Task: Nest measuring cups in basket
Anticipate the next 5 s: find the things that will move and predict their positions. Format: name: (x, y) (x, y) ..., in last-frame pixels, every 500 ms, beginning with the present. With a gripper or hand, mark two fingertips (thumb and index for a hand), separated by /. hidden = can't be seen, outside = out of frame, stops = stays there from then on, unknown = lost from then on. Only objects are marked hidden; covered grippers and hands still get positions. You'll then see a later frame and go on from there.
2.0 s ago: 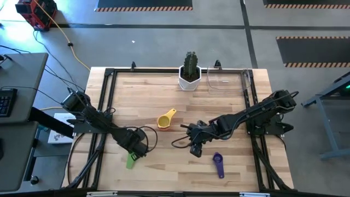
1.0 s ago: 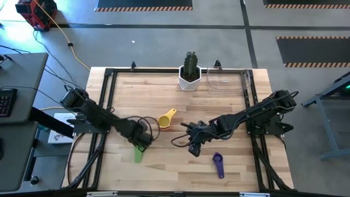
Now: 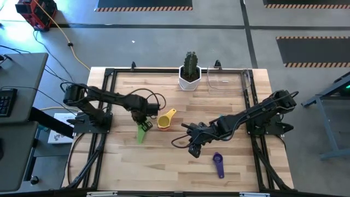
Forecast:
green measuring cup: (143, 132) (142, 121) (141, 119) stops
robot's left gripper: (140, 121)/(140, 122) (140, 112)/(140, 112) (139, 109)/(139, 109) (139, 109)/(140, 109) (139, 109)/(140, 109) (139, 108)/(140, 110) (139, 107)/(141, 110) (141, 106)/(142, 108) (139, 100)/(141, 103) (137, 97)/(139, 100) (134, 98)/(135, 101)
robot's right gripper: (187, 146)/(189, 142) (186, 144)/(188, 140) (185, 140)/(188, 136) (183, 132)/(187, 130) (182, 126)/(186, 125) (182, 125)/(186, 123) (181, 124)/(185, 122) (180, 123)/(185, 121) (180, 123)/(184, 121) (179, 122)/(184, 120) (174, 118)/(178, 117)

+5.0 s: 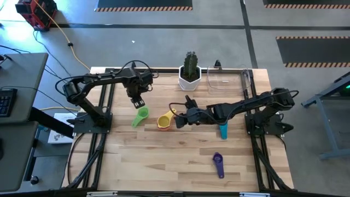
green measuring cup: (140, 117) (140, 117) (140, 117) (140, 117) (140, 117) (140, 117) (140, 117) (141, 119) (144, 126) (147, 135) (150, 142)
hand on the left: outside outside outside outside outside outside outside outside outside (262, 7)/(259, 9) (254, 4)/(251, 5)
hand on the right: outside outside outside outside outside outside outside (336, 6)/(334, 10) outside (306, 24)/(304, 28) (317, 48)/(318, 51)
robot's left gripper: (134, 98)/(135, 101) (131, 96)/(133, 99) (127, 92)/(129, 95) (126, 92)/(128, 95) (125, 98)/(127, 101) (129, 101)/(132, 102) (136, 104)/(138, 106) (140, 106)/(142, 108) (143, 112)/(145, 114) (144, 121)/(146, 124) (143, 130)/(144, 133)
robot's right gripper: (174, 118)/(178, 117) (170, 115)/(174, 114) (165, 109)/(168, 107) (157, 109)/(160, 105) (163, 111)/(167, 108) (168, 115)/(172, 111) stops

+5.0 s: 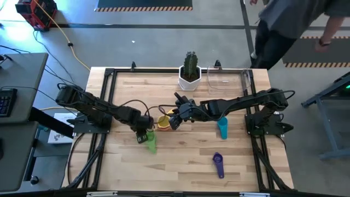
hand on the left: (254, 4)/(251, 5) (244, 33)/(241, 35) (213, 38)/(209, 39) outside outside outside outside outside outside outside outside
hand on the right: (317, 48)/(318, 51) (272, 60)/(270, 66) (302, 52)/(301, 57) (286, 41)/(285, 46) (270, 31)/(269, 35) (266, 22)/(267, 26) (282, 15)/(284, 19) (299, 8)/(300, 11) (308, 4)/(311, 7) outside outside
robot's left gripper: (143, 130)/(144, 133) (140, 137)/(142, 140) (141, 139)/(142, 141) (138, 144)/(140, 147) (135, 148)/(137, 151) (135, 148)/(137, 151) (131, 145)/(133, 148) (131, 132)/(132, 135) (130, 124)/(130, 127) (130, 122)/(131, 124) (130, 121)/(131, 123)
robot's right gripper: (168, 114)/(172, 111) (168, 118)/(172, 115) (169, 129)/(172, 125) (170, 135)/(173, 131) (171, 140)/(174, 135) (168, 142)/(170, 137) (160, 136)/(161, 130) (151, 123)/(151, 118) (145, 127)/(146, 122) (150, 142)/(149, 137) (145, 146)/(143, 140)

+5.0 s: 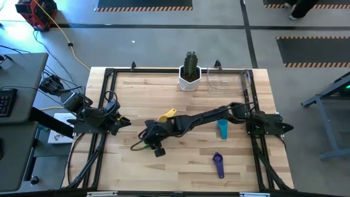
green measuring cup: (155, 140) hidden hidden hidden hidden hidden (164, 128) hidden hidden hidden hidden
robot's right gripper: (145, 146)/(143, 140) (150, 150)/(148, 144) (153, 149)/(151, 144) (151, 148)/(151, 147) (151, 150)/(151, 149) (154, 143)/(154, 143) (161, 133)/(161, 133) (167, 128)/(167, 127) stops

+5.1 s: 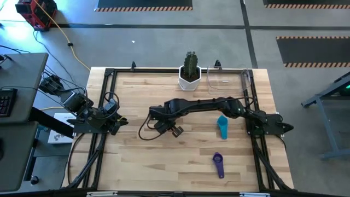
robot's left gripper: (127, 120)/(128, 122) (127, 120)/(128, 122) (127, 120)/(128, 122) (127, 118)/(129, 121) (125, 107)/(127, 109) (125, 108)/(126, 111) stops
robot's right gripper: (165, 126)/(165, 126) (165, 128)/(164, 126) (168, 124)/(167, 122) (176, 133)/(175, 130) (173, 130)/(173, 127) (173, 123)/(174, 120) (176, 121)/(177, 119) (182, 124)/(183, 121) (201, 124)/(203, 122) (213, 123)/(216, 121) (216, 125)/(220, 123)

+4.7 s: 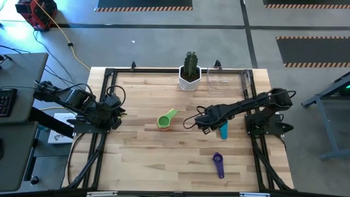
blue measuring cup: (223, 126) (222, 127) (216, 125) (202, 119) (188, 114) (177, 112) (171, 114) (168, 115) (167, 116) stops
robot's right gripper: (215, 124)/(218, 122) (216, 126)/(220, 124) (218, 125)/(218, 125) (203, 121)/(203, 121) (187, 113)/(187, 113) (176, 110)/(176, 110) (170, 115)/(170, 115) (168, 122)/(168, 122) (169, 119)/(168, 119) (169, 120)/(168, 120) (170, 114)/(169, 112)

